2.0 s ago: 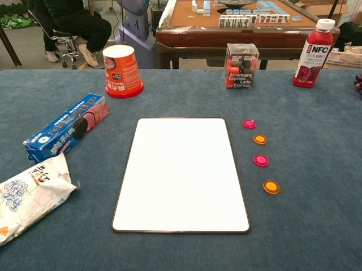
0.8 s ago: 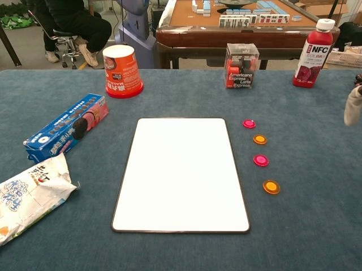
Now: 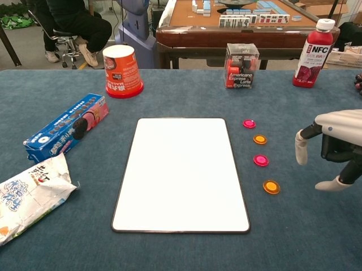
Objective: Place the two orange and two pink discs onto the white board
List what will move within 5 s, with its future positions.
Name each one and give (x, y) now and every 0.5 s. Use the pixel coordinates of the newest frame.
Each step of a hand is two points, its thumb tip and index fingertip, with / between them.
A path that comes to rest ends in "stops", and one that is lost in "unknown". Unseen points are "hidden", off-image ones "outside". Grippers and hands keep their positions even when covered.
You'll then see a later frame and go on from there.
orange disc: (271, 187) (271, 187) (271, 187) (271, 187) (271, 187) (271, 187) (271, 187) (271, 179) (255, 166) (228, 163) (219, 177)
robot hand: (316, 187)/(303, 164) (300, 189)/(288, 168) (289, 194)/(277, 173) (289, 196)/(277, 176) (286, 196)/(274, 176) (280, 197)/(268, 178) (275, 197)/(265, 178) (273, 188)/(265, 173) (257, 175)/(249, 160) (230, 172)/(222, 157) (224, 181)/(210, 160)

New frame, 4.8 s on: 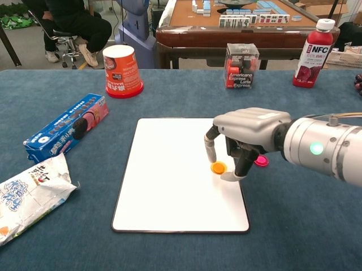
orange disc: (218, 168) (221, 187) stops
orange disc: hidden hidden hidden (260, 139) (260, 139) (260, 139) (260, 139) (260, 139) (260, 139) (261, 138) (259, 130)
robot hand: (222, 177)/(213, 161) (227, 187)/(206, 158) (253, 159)/(236, 135) (273, 136)/(261, 116) (272, 137)/(261, 120) (268, 144)/(259, 129) (265, 145)/(258, 133) (261, 145)/(255, 133) (261, 146)/(255, 135) (261, 145)/(257, 134) (260, 137)/(255, 125)

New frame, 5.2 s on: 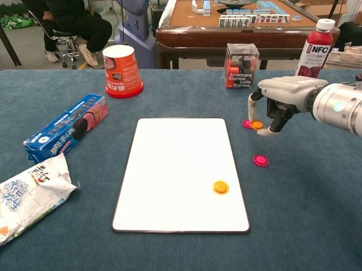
orange disc: (257, 125) (234, 133) (213, 156) (204, 177) (201, 193) stops
robot hand: (258, 132)/(253, 120) (235, 142)/(227, 127) (217, 166)/(207, 151) (208, 186)/(195, 167) (208, 198)/(188, 172) (226, 181)/(206, 155) (267, 164)/(253, 146) (276, 167)/(264, 148) (266, 168)/(255, 151) (264, 168)/(255, 153) (263, 168)/(255, 154)

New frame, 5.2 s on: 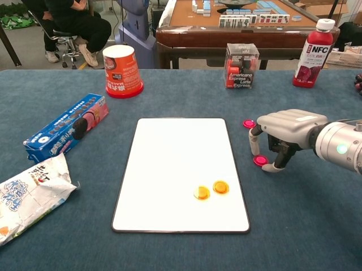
pink disc: (261, 160) (256, 151) (230, 137) (209, 136) (204, 139) (203, 143) stops
robot hand: (262, 168)/(256, 155) (259, 159)/(251, 146) (233, 145)/(226, 132) (213, 143)/(206, 129) (228, 137)/(222, 121) (251, 128)/(246, 112) (257, 126)/(254, 113) (248, 127)/(246, 115) (247, 130)/(245, 118) stops

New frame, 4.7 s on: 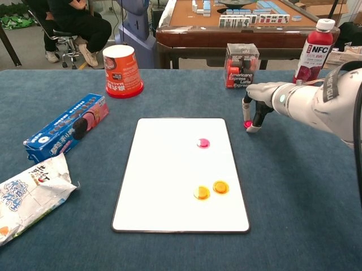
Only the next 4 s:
pink disc: (249, 124) (251, 122) (239, 111) (212, 116) (196, 128) (186, 137) (186, 147) stops
robot hand: (247, 130)/(247, 120) (248, 128)/(248, 118) (237, 118)/(235, 107) (211, 124)/(206, 111) (195, 136)/(191, 123) (186, 145)/(182, 132) (186, 151)/(180, 135) (193, 140)/(183, 121) (270, 104)/(258, 80)

